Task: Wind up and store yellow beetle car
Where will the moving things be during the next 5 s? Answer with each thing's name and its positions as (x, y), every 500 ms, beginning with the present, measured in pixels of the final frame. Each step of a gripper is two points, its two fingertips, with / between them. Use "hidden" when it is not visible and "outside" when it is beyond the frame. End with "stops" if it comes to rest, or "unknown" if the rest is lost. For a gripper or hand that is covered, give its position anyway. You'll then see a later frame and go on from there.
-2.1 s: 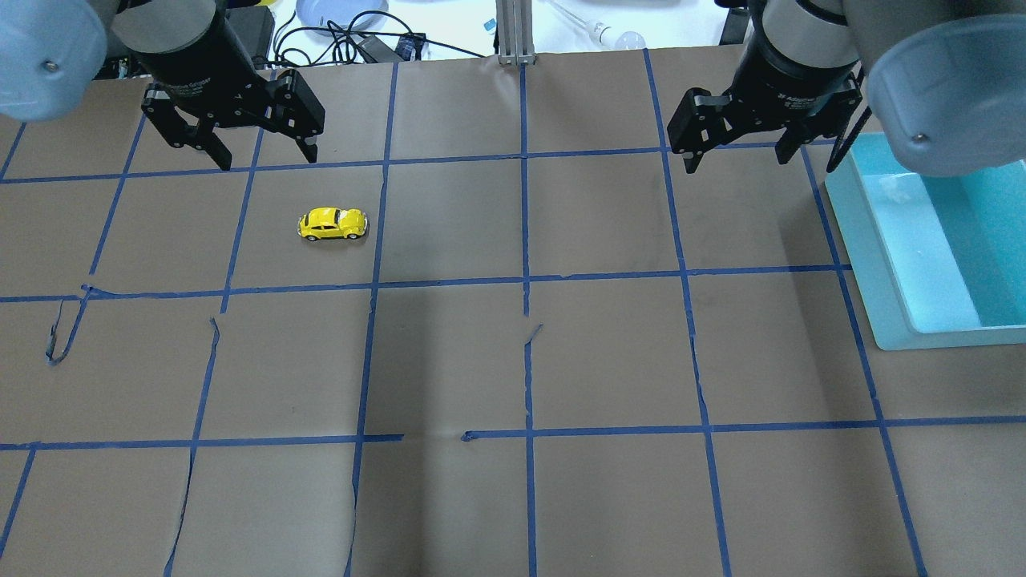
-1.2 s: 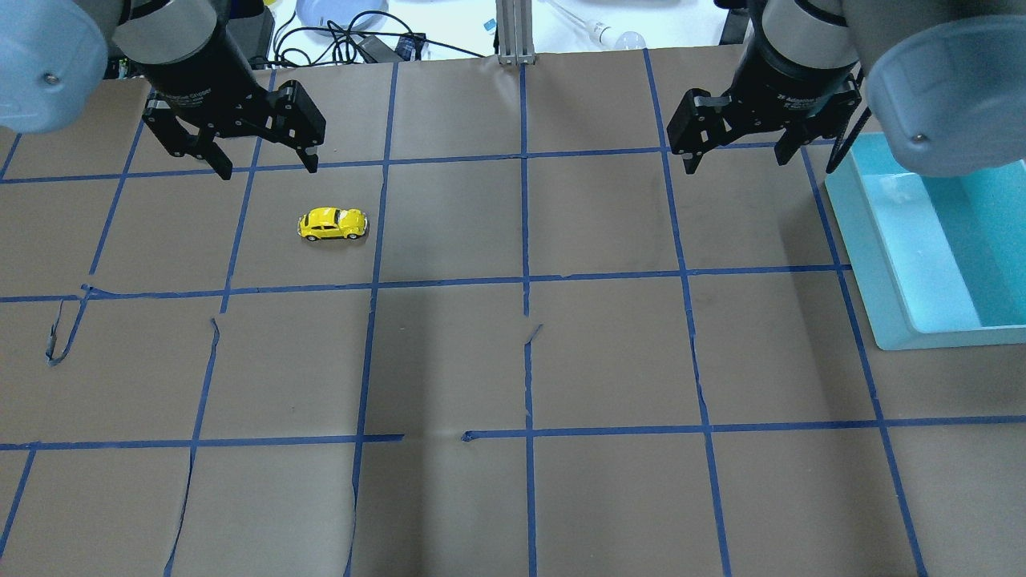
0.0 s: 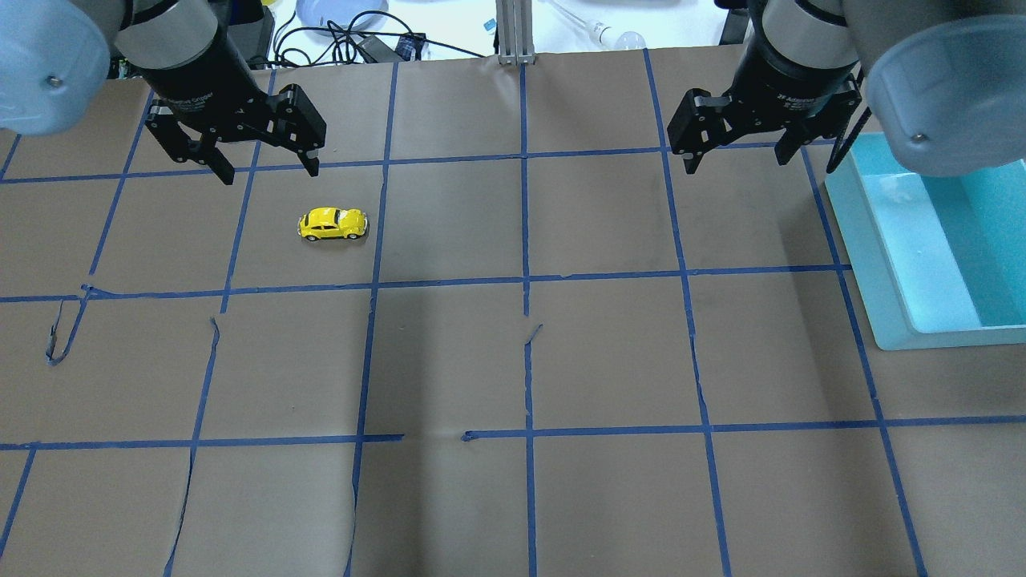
robot's left gripper: (236, 180)/(313, 171) (242, 198)/(317, 187) (242, 182)/(318, 170) (243, 165)/(318, 145) (267, 189)/(320, 141) (304, 218)/(328, 164) (308, 230)/(321, 182) (336, 234)/(346, 189) (341, 233)/(350, 189) (341, 240)/(349, 197) (343, 237)/(349, 208)

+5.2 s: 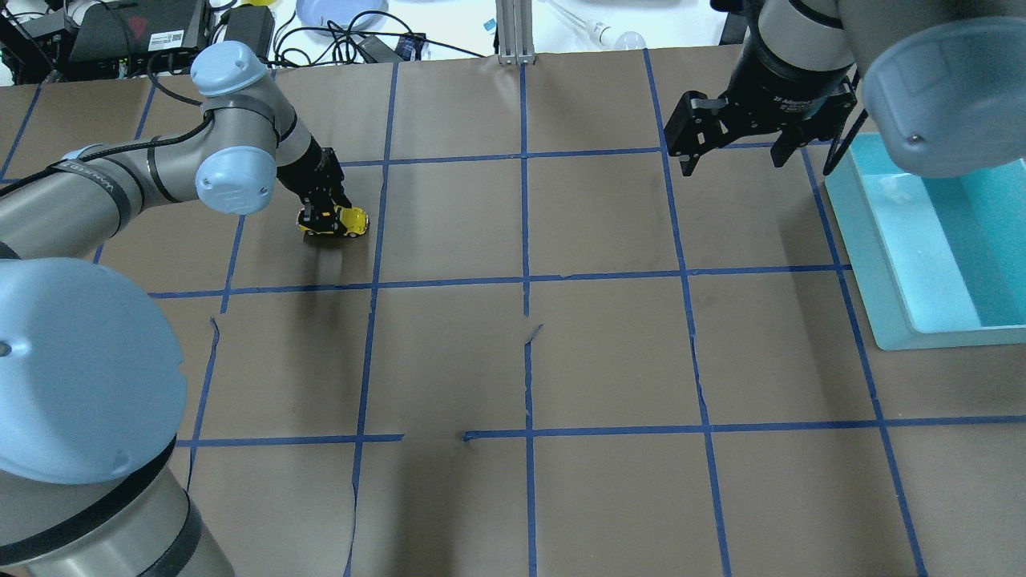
yellow beetle toy car: (333, 223) (339, 211) (337, 212) (334, 213) (329, 215) (312, 218) (294, 221) (287, 222) (280, 224) (284, 224) (353, 223)
robot's left gripper: (344, 230)/(347, 208) (350, 214)/(353, 193) (355, 207)/(357, 187) (354, 213)/(355, 193) (337, 222)/(340, 202) (317, 226)/(321, 206) (303, 228)/(307, 208) (294, 229)/(298, 209) (289, 232)/(292, 212) (280, 232)/(284, 210) (257, 228)/(268, 182)

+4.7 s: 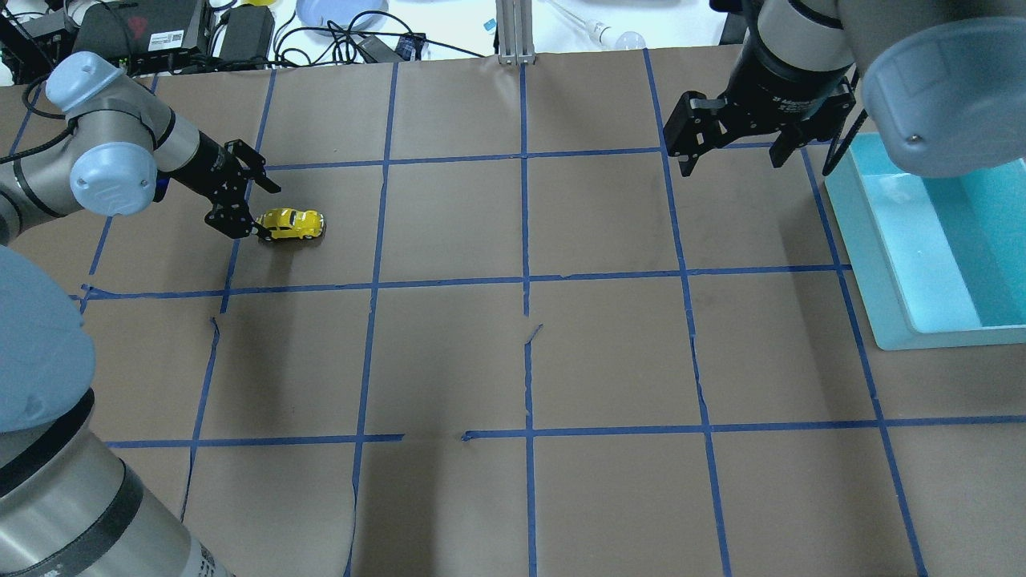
yellow beetle toy car: (290, 224) (389, 223) (560, 218) (686, 213) (735, 211) (773, 210) stops
robot's left gripper: (273, 232)/(280, 199) (244, 223)/(260, 175) (178, 165)/(231, 121) (190, 144)/(267, 114) (229, 159)/(310, 142) (210, 149)/(291, 144) (231, 170)/(311, 163) (235, 185)/(315, 178) (225, 188)/(306, 182) stops
robot's right gripper: (686, 168)/(769, 161) (686, 168)/(769, 161) (686, 168)/(769, 161) (689, 165)/(773, 158) (700, 173)/(781, 161) (703, 179)/(772, 153) (701, 230)/(743, 186) (743, 255)/(741, 206) (793, 233)/(769, 186) (783, 218)/(768, 173) (775, 217)/(766, 172)

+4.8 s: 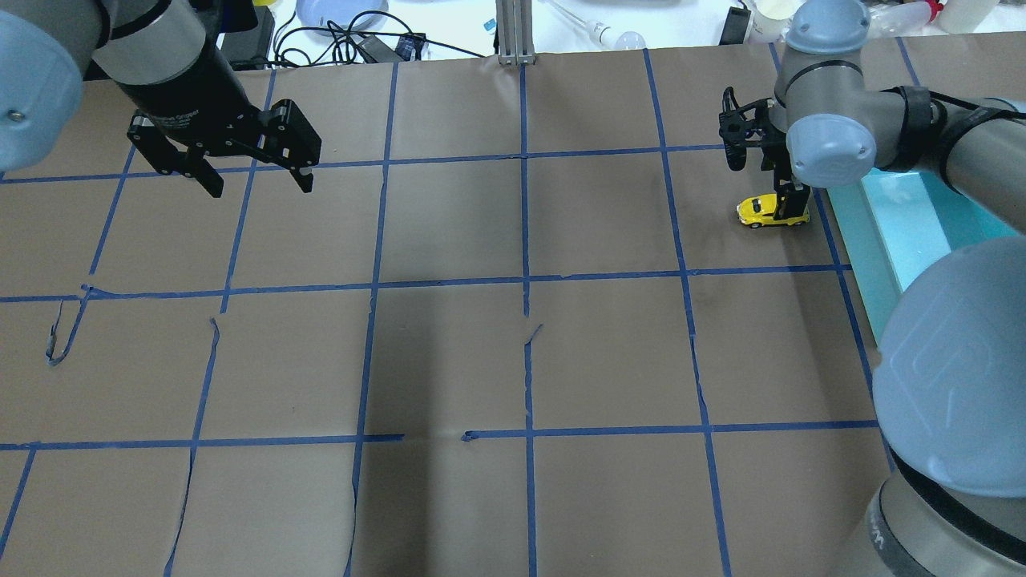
yellow beetle toy car: (773, 210) (773, 210) (773, 209) (774, 201) (791, 179) (841, 179) (896, 181) (959, 192) (963, 221) (953, 240) (946, 246)
robot's right gripper: (777, 214)/(767, 169) (773, 224)/(764, 181) (770, 220)/(765, 194) (770, 206)/(766, 185) (785, 185)/(781, 161) (837, 177)/(829, 152) (928, 188)/(915, 163) (984, 208)/(969, 184) (970, 228)/(954, 205) (956, 246)/(943, 224) (947, 254)/(934, 233)

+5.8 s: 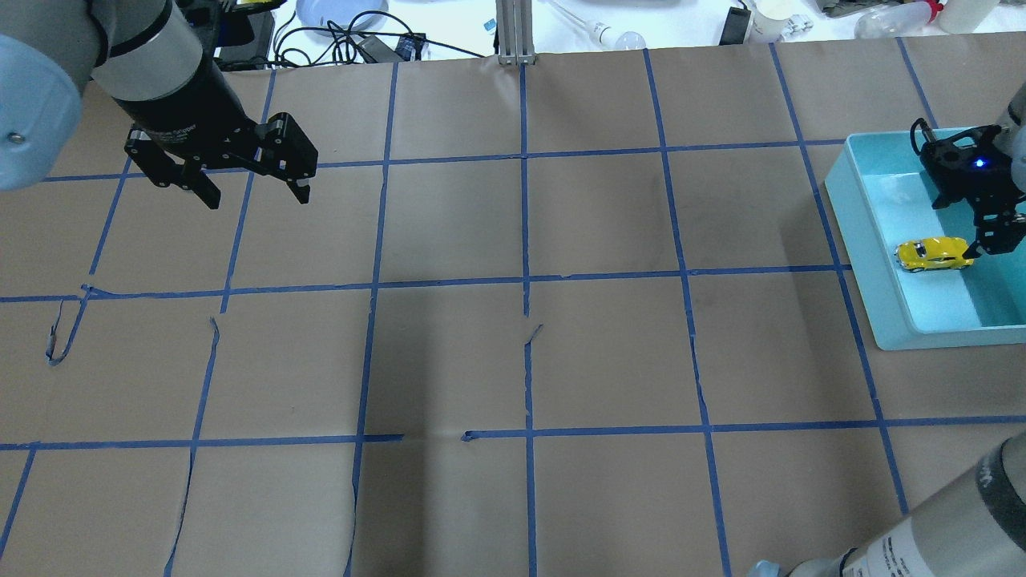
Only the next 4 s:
robot's right gripper: (968, 253)/(940, 206) (1014, 221)/(982, 167) outside outside (923, 163)/(917, 95) (759, 175)/(796, 112) (698, 168)/(772, 128) (687, 144)/(778, 128) (683, 122)/(776, 115)

